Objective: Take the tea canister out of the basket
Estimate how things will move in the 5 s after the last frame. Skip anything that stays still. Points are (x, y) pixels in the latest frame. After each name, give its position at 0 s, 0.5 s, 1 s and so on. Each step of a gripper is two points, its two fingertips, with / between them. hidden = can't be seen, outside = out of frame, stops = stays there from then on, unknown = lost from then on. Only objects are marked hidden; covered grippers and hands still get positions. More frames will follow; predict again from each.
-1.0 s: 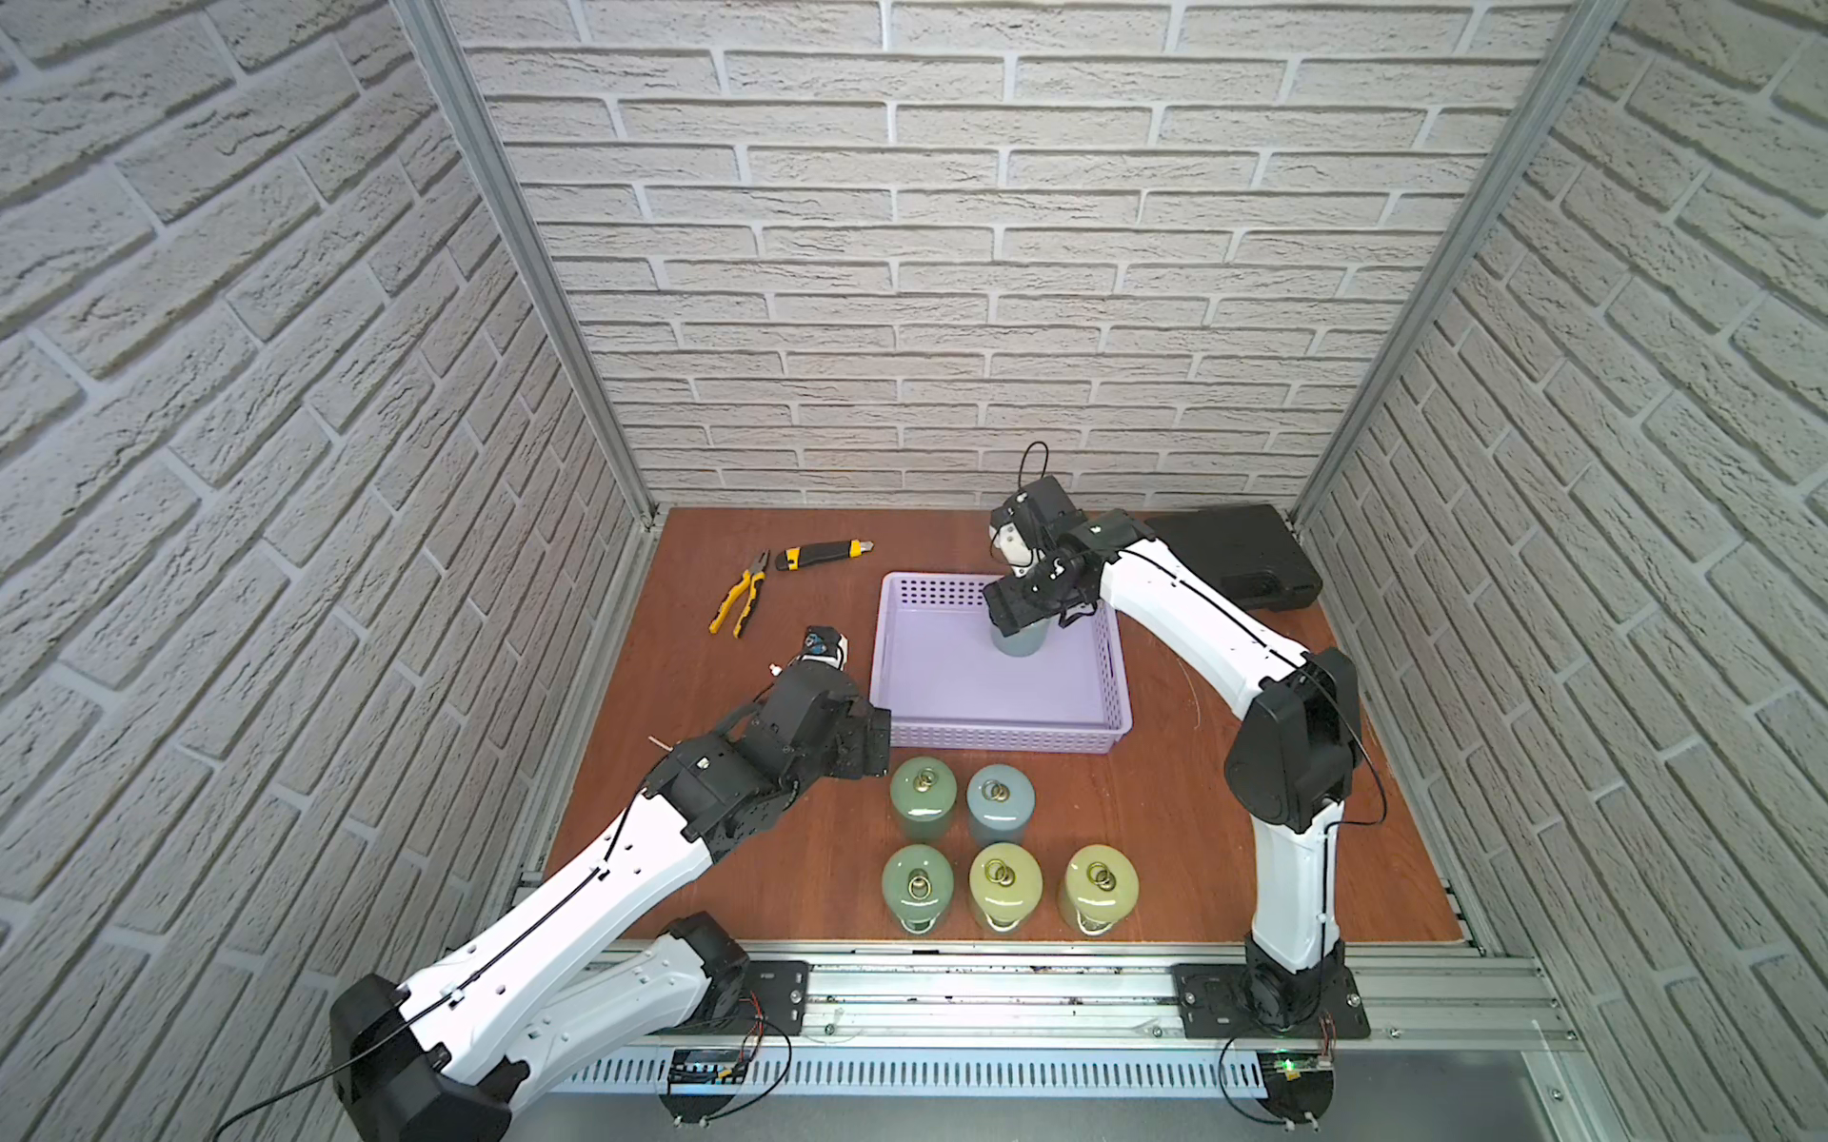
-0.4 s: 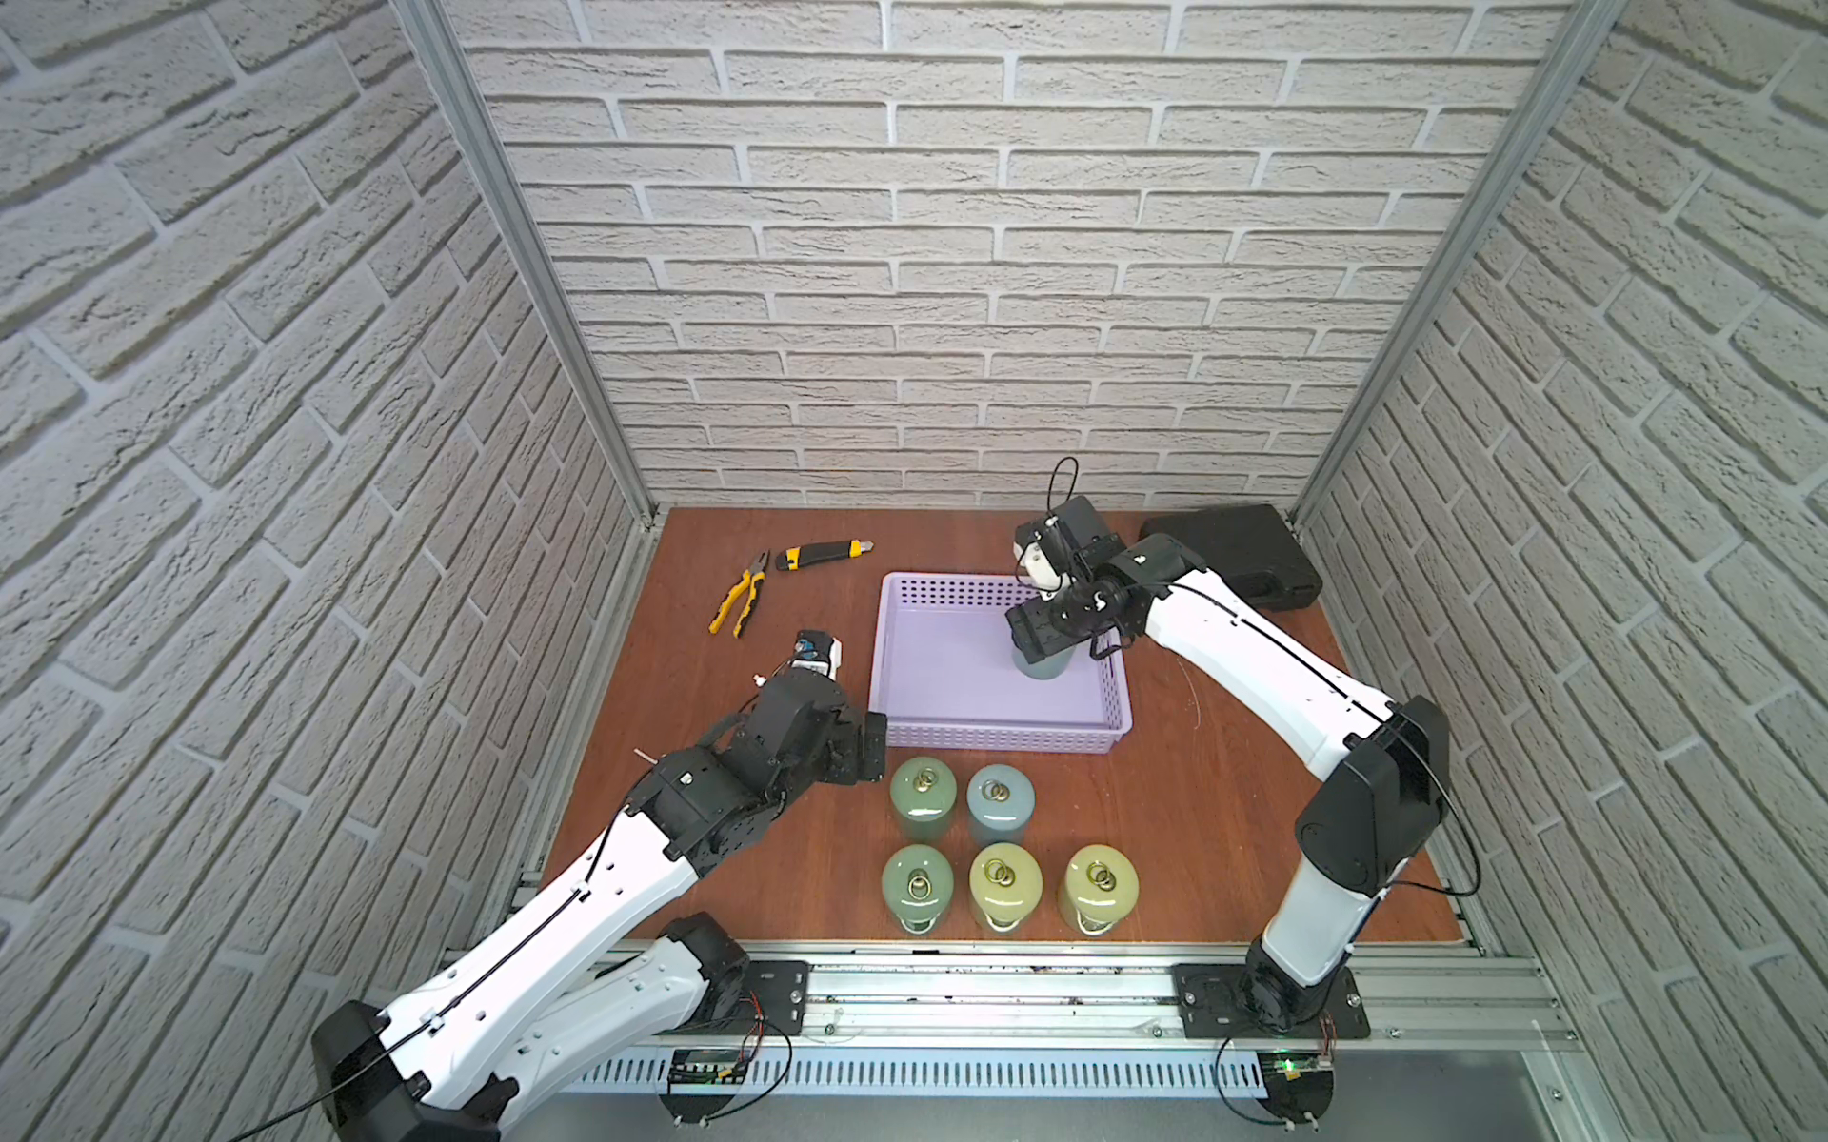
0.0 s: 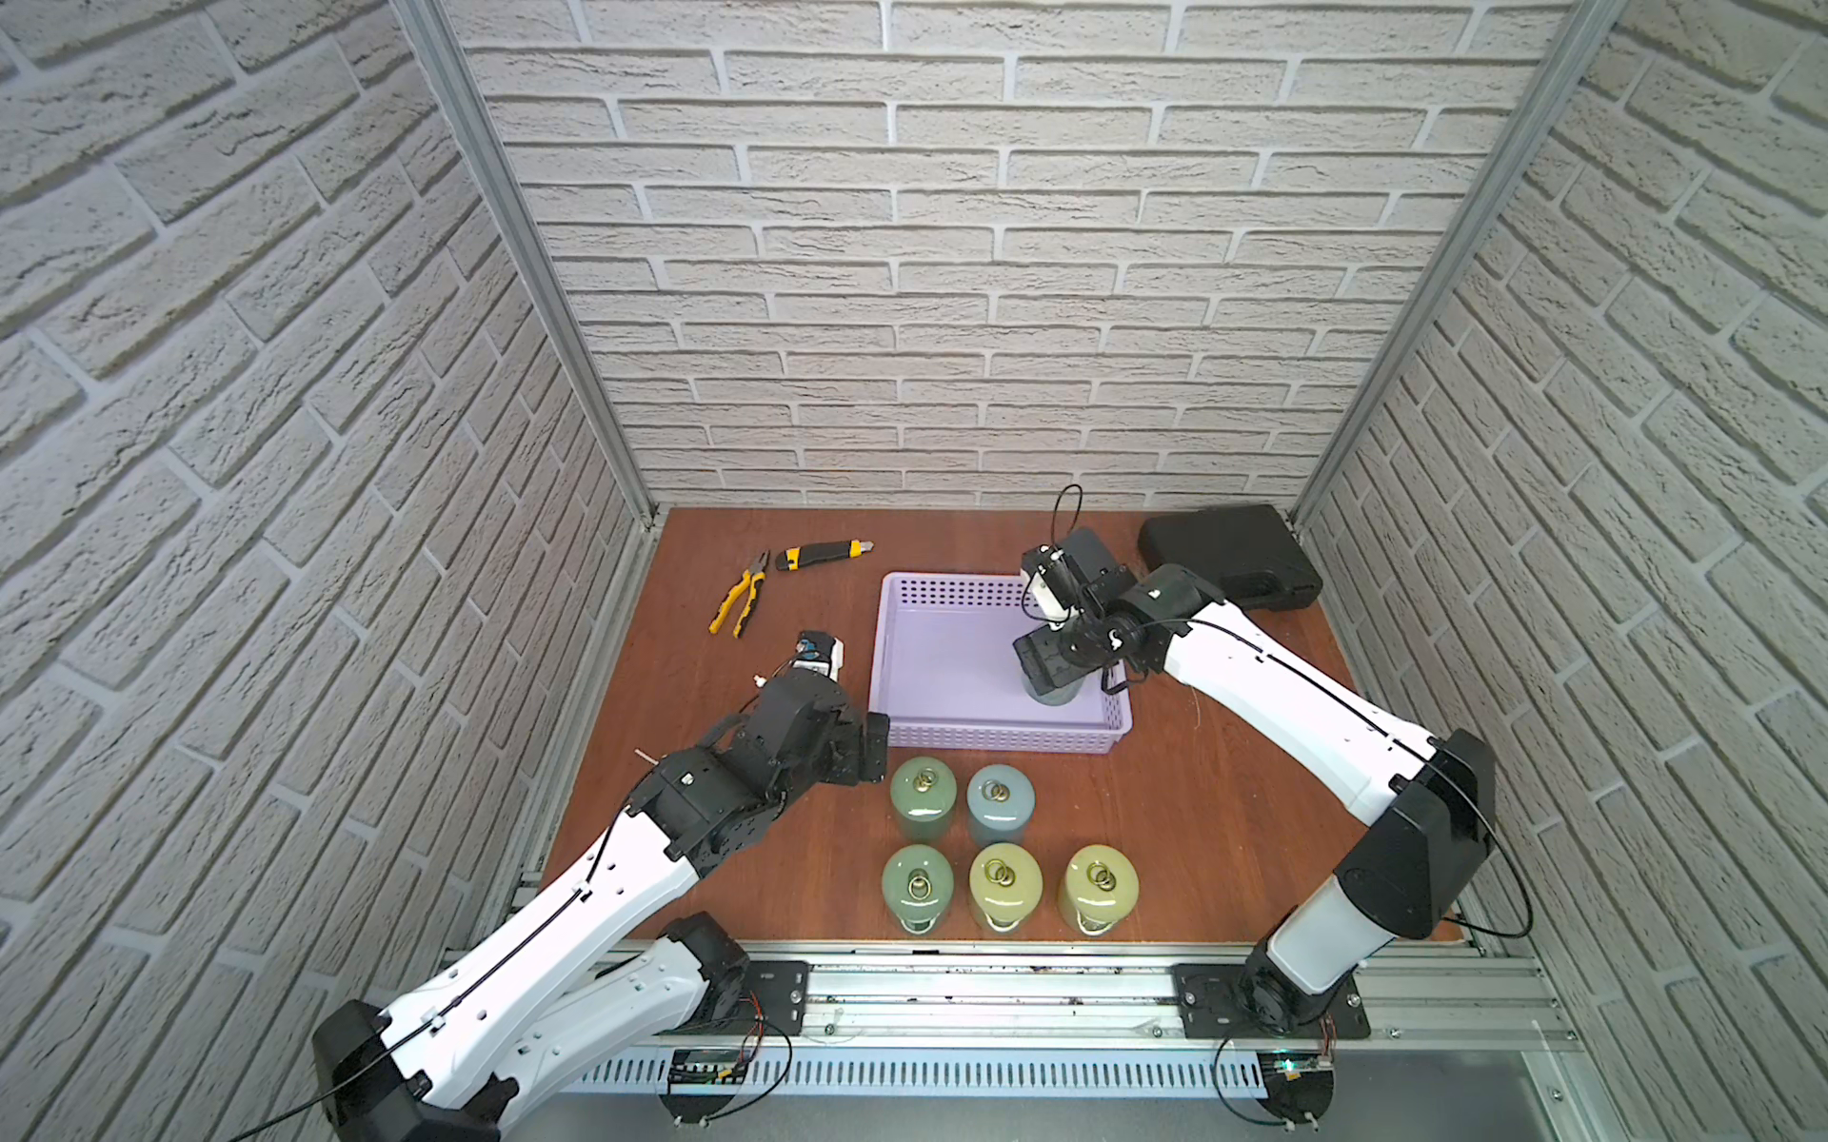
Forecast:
blue-grey tea canister: (1054, 671) (1074, 703) (1088, 733) (1090, 763) (1087, 775) (1079, 781) stops
robot's right gripper: (1027, 663)/(1084, 638) (1045, 699)/(1104, 673) (1058, 729)/(1119, 705) (1063, 764)/(1125, 742) (1059, 769)/(1121, 752) (1053, 770)/(1114, 757) (1047, 777)/(1108, 766) (1049, 786)/(1109, 776) (1049, 789)/(1111, 778) (1043, 766)/(1115, 754) (1057, 724)/(1132, 703)

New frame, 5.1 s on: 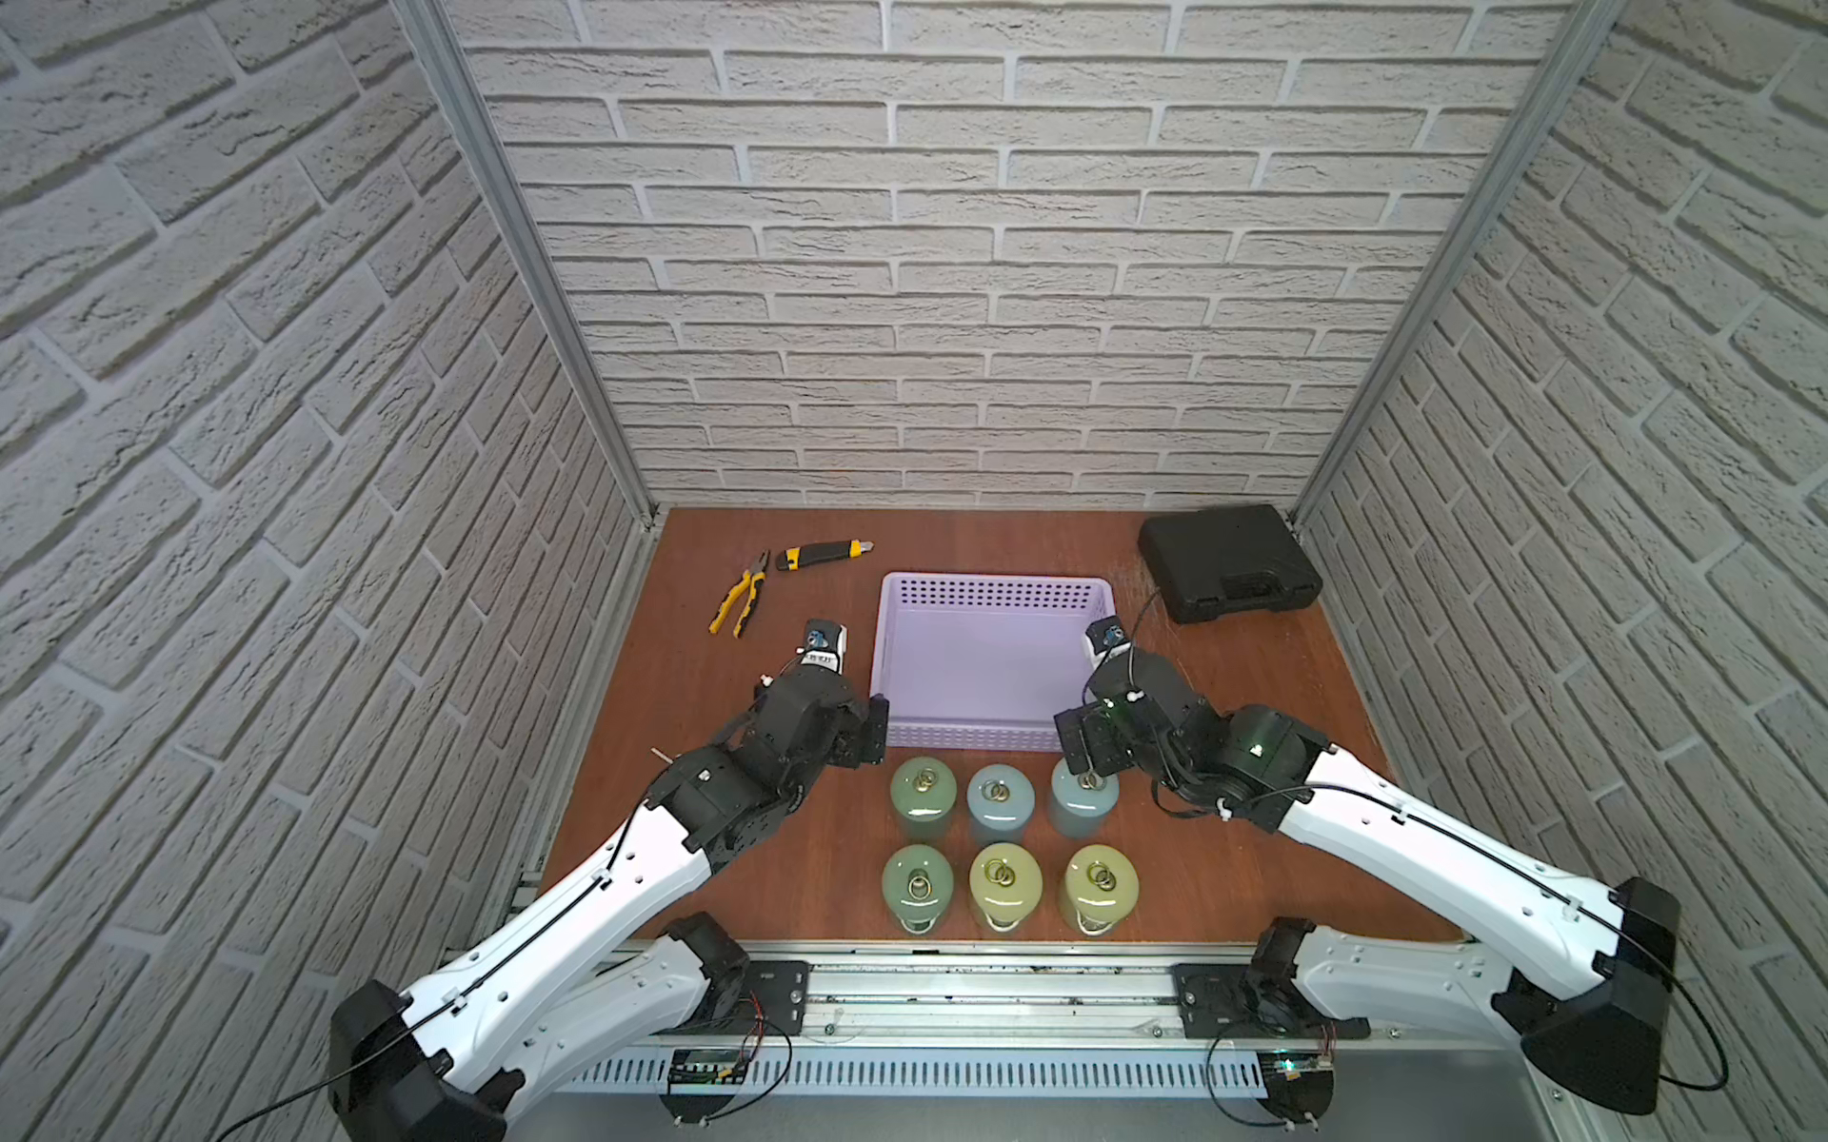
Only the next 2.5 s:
robot's left gripper: (799, 689)/(879, 700) (710, 649)/(793, 656) (661, 673)/(739, 667) (699, 683)/(767, 681) stops
robot's right gripper: (1060, 719)/(1135, 695) (1138, 675)/(1217, 663) (1185, 666)/(1261, 668) (1178, 649)/(1250, 653) (1159, 651)/(1226, 649) (1162, 666)/(1228, 667)

